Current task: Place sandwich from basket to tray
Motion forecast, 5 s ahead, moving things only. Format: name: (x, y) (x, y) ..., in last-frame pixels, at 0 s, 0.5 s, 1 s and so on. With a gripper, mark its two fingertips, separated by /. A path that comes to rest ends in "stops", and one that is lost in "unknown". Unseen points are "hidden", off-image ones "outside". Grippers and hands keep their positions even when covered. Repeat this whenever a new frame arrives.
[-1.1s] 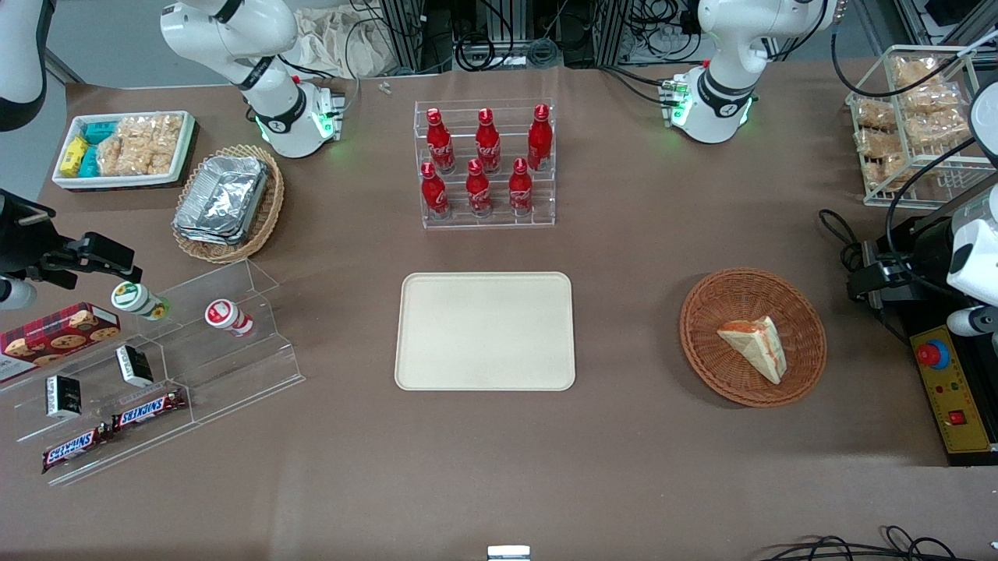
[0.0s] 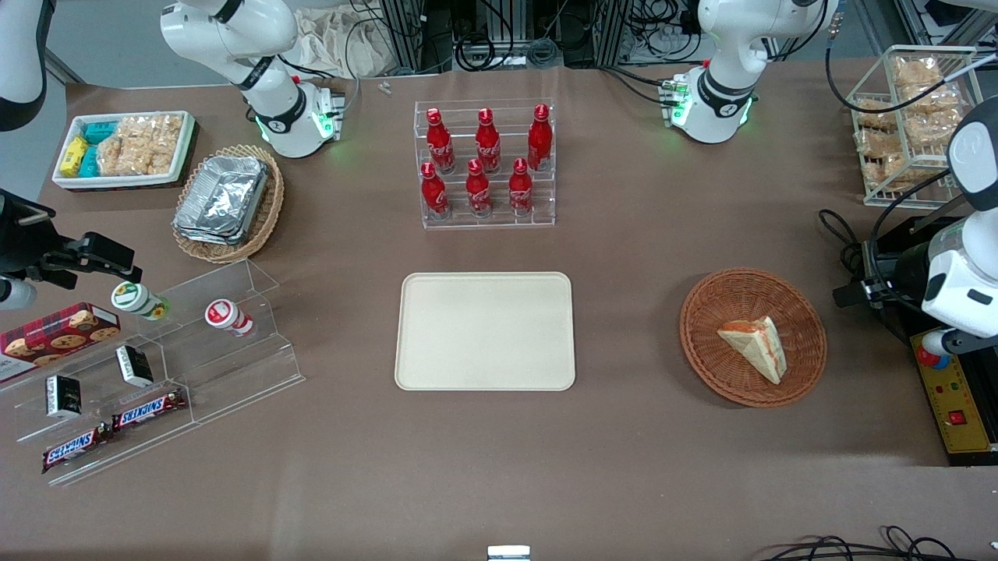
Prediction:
triangular sandwich: (756, 344) (756, 344) (756, 344) (756, 344) (756, 344) (756, 344) (761, 344) (776, 341) (790, 339) hidden hidden
gripper: (840, 310)/(894, 294) (833, 334)/(873, 302) (811, 373)/(837, 334) (782, 388)/(804, 350) (772, 381)/(794, 344) (762, 369)/(783, 334) (759, 362)/(777, 332) (765, 357)/(773, 345) (793, 350)/(799, 343) (759, 336)/(768, 331) (630, 331)/(640, 330)

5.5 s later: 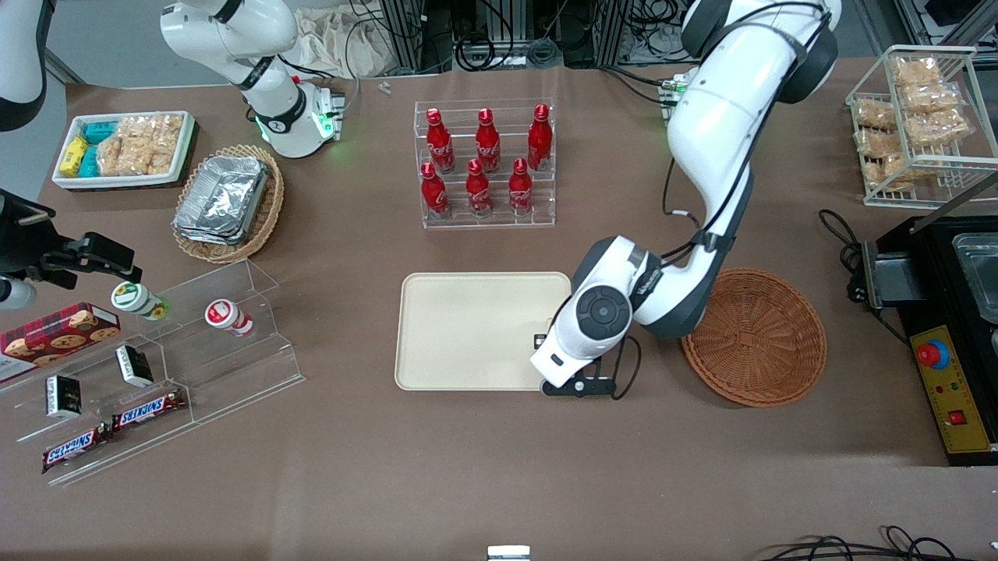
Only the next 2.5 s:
gripper: (559, 354)/(568, 354) (555, 354)/(563, 353) (532, 342)/(550, 341) (522, 353)/(566, 348) (601, 366)/(652, 352) (746, 332)/(803, 315)

